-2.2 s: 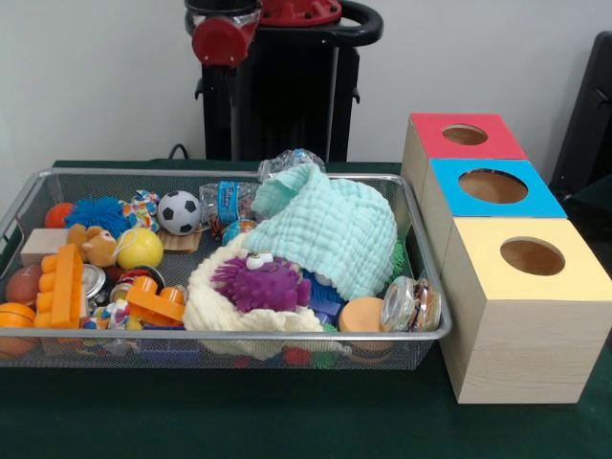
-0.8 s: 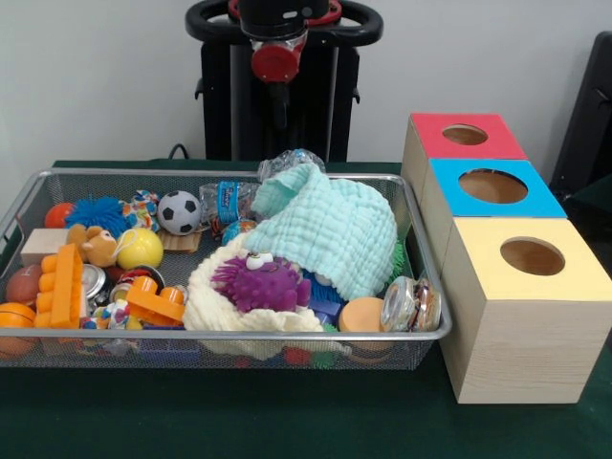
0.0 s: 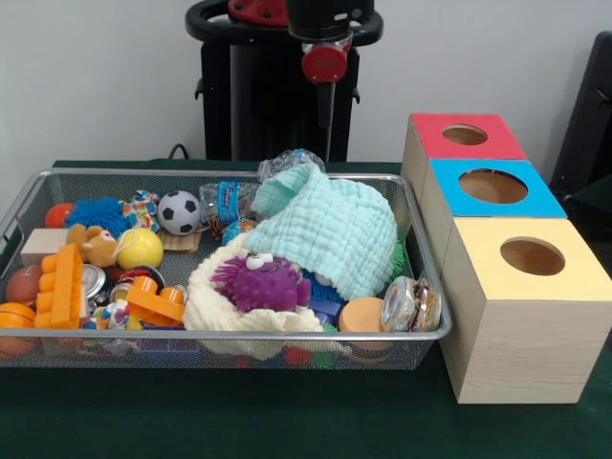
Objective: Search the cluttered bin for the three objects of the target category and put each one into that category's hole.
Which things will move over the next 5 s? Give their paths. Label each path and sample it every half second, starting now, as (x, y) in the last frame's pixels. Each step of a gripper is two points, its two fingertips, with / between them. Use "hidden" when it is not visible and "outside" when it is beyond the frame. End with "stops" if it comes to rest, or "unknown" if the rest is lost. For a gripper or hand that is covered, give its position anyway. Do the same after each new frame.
gripper: (331, 119)/(327, 103) (357, 116)/(351, 101) (346, 114)/(343, 99) (311, 115)/(312, 101) (324, 116)/(323, 101) (333, 119)/(330, 104) (307, 124)/(308, 108) (307, 128)/(309, 112) (314, 131)/(314, 115) (317, 132)/(317, 116) (313, 135)/(314, 120)

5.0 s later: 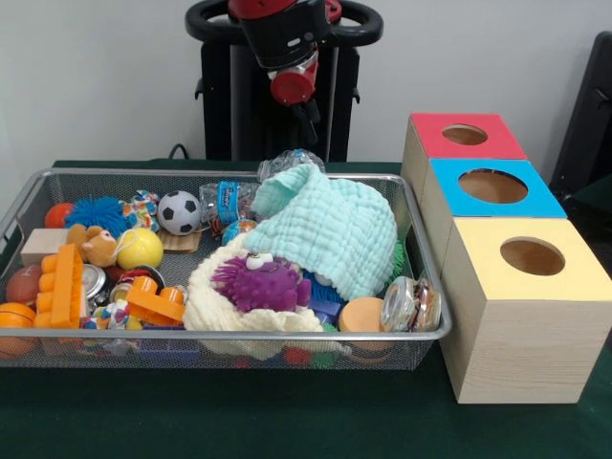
crumpled clear plastic bottle: (292, 171) (292, 171) (292, 171) (292, 171) (286, 175) (279, 177) (276, 179) stops
gripper: (314, 135)/(315, 119) (314, 139)/(316, 123) (318, 142)/(320, 126) (322, 143)/(323, 127) (316, 148)/(318, 132) (310, 157)/(313, 141) (304, 166)/(308, 149) (308, 174)/(310, 158) (315, 182)/(315, 165) (305, 177)/(305, 177) (297, 177)/(297, 177)

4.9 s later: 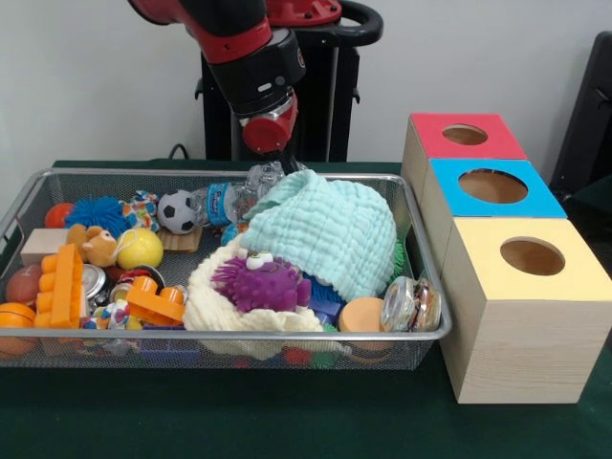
clear bottle with blue label: (226, 204) (226, 204) (226, 204) (226, 204) (226, 204) (225, 204) (221, 208) (209, 225) stops
crumpled clear plastic bottle: (275, 182) (275, 182) (275, 182) (276, 181) (277, 181) (277, 181) (274, 185) (267, 192) stops
gripper: (296, 177)/(296, 177) (297, 177)/(297, 177) (288, 172)/(288, 172) (276, 154)/(281, 138) (281, 143)/(285, 127) (295, 154)/(297, 138) (297, 159)/(296, 147) (307, 152)/(307, 140) (308, 152)/(307, 140) (310, 155)/(309, 142) (308, 162)/(308, 148)

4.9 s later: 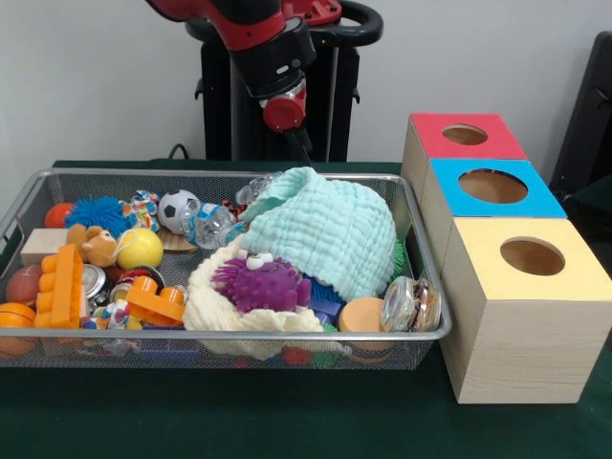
gripper: (309, 160)/(309, 146) (307, 163)/(307, 149) (310, 166)/(310, 152) (313, 155)/(311, 140) (292, 142)/(286, 128) (267, 153)/(257, 140) (243, 170)/(232, 158) (236, 186)/(224, 173) (246, 192)/(233, 178) (254, 186)/(241, 172) (251, 140)/(241, 122)

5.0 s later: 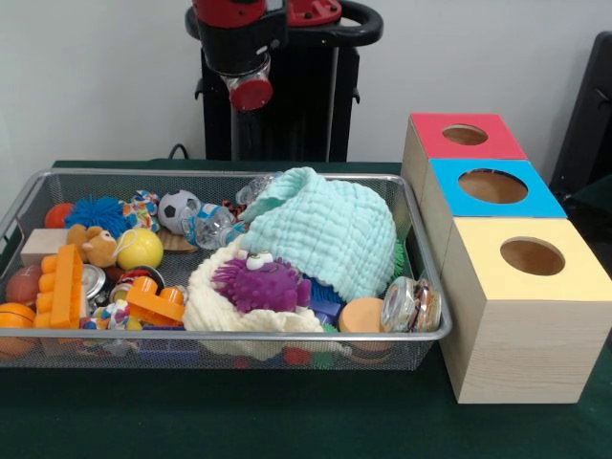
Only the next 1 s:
gripper: (251, 139)/(241, 121) (239, 149)/(230, 130) (232, 205)/(222, 184)

